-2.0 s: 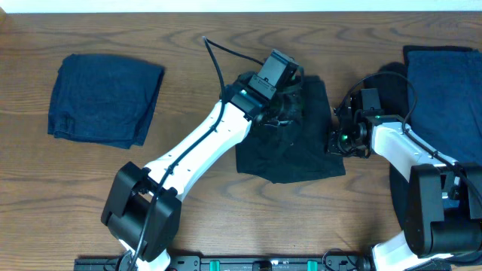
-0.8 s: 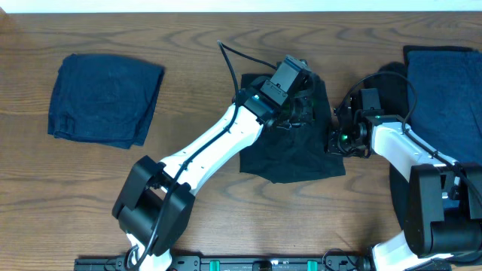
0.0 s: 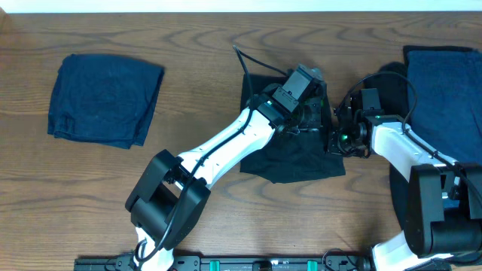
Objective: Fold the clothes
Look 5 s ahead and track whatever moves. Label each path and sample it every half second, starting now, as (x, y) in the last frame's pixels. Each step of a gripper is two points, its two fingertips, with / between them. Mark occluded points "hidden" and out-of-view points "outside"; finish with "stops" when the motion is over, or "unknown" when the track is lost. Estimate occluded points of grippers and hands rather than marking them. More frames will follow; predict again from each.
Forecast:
black shorts with light waistband: (290, 128) (297, 134) (297, 134) (297, 134) (298, 135) (298, 136) (298, 136) (298, 136) (282, 131) (256, 120) (243, 115)
robot's left gripper: (315, 114)/(321, 114) (308, 115)/(322, 115) (307, 138)/(313, 139) (316, 153)/(322, 155) (313, 163)/(320, 165) (315, 170)/(320, 172) (328, 159)/(333, 161) (324, 165)/(329, 167) (293, 179)/(298, 181) (217, 144)/(222, 145) (197, 113)/(199, 113)
robot's right gripper: (327, 150)/(328, 150) (347, 147)/(352, 149) (364, 114)/(364, 114) (342, 95)/(342, 95) (331, 109)/(331, 109) (329, 106)/(332, 107) (349, 85)/(378, 93) stops

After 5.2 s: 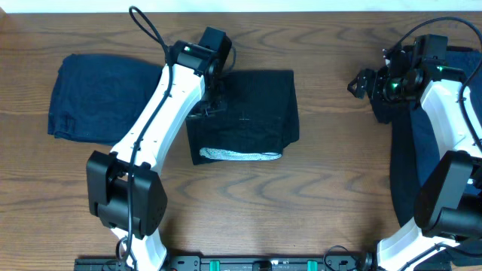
robot's left gripper: (202, 113)/(203, 113) (208, 148)/(208, 148) (207, 156)/(208, 156) (246, 129)/(247, 129) (276, 149)/(277, 149) (275, 150)/(281, 149) (206, 132)/(241, 125) (185, 137)/(218, 127) (193, 142)/(225, 133) (195, 144)/(227, 135) (198, 148)/(230, 139)

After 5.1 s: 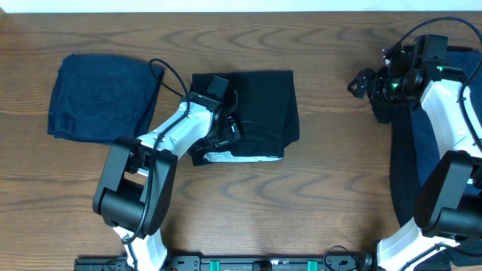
black shorts with light waistband: (242, 116) (242, 116) (242, 117) (242, 117) (243, 117) (232, 109) (168, 83) (136, 78) (126, 71) (112, 77) (105, 89)
robot's left gripper: (198, 148)/(230, 139) (207, 147)/(228, 141) (201, 148)/(233, 141) (210, 147)/(228, 143) (219, 144)/(221, 143) (207, 127)/(210, 127) (155, 99)/(158, 99) (119, 96)/(122, 96) (110, 87)/(113, 87) (85, 97)/(87, 96) (52, 123)/(83, 106)

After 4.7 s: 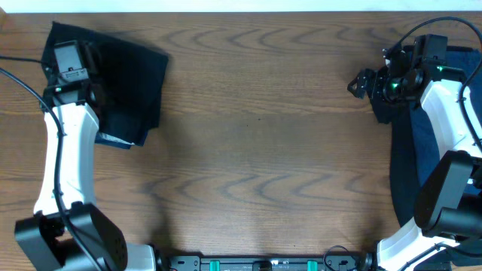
black shorts with light waistband: (105, 84) (106, 92) (107, 98) stops
robot's left gripper: (77, 105)/(82, 103) (46, 125)/(78, 104) (93, 114)/(98, 110) (94, 115)/(95, 113) (71, 124)/(72, 122) (67, 134)/(68, 132) (76, 99)/(88, 82) (108, 118)/(132, 93) stops
robot's right gripper: (351, 86)/(380, 94) (351, 86)/(380, 95) (351, 86)/(380, 95) (351, 86)/(380, 95) (351, 86)/(380, 95) (351, 86)/(380, 95) (351, 86)/(380, 95) (351, 86)/(380, 95) (351, 86)/(380, 95) (351, 86)/(380, 95) (344, 75)/(376, 80)

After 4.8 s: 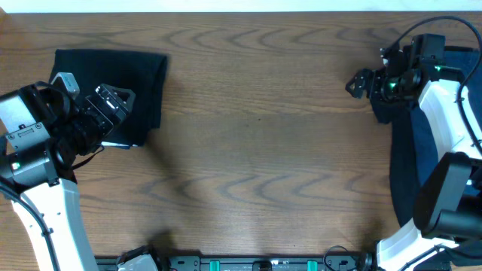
robot's left gripper: (108, 118)/(132, 93) (108, 118)/(132, 93) (108, 118)/(132, 93) (108, 118)/(132, 93) (108, 118)/(132, 93) (108, 118)/(132, 93) (108, 118)/(132, 93) (108, 118)/(132, 93) (108, 118)/(132, 93) (108, 118)/(132, 93) (114, 126)/(149, 114)
robot's right gripper: (348, 85)/(378, 93) (336, 67)/(376, 60) (333, 142)/(380, 102) (358, 206)/(406, 168) (338, 173)/(382, 149) (332, 155)/(373, 141) (332, 158)/(371, 146) (341, 155)/(382, 147) stops

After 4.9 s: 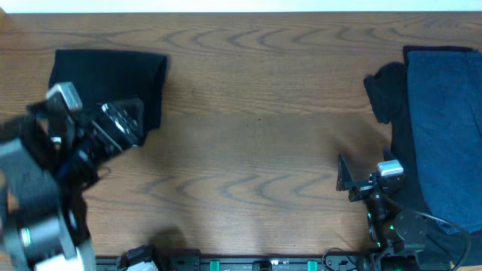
robot's left gripper: (110, 120)/(141, 103) (139, 188)/(181, 202) (154, 228)/(192, 242) (157, 193)/(193, 205) (143, 147)/(180, 154) (139, 147)/(177, 150) (145, 148)/(185, 156) stops

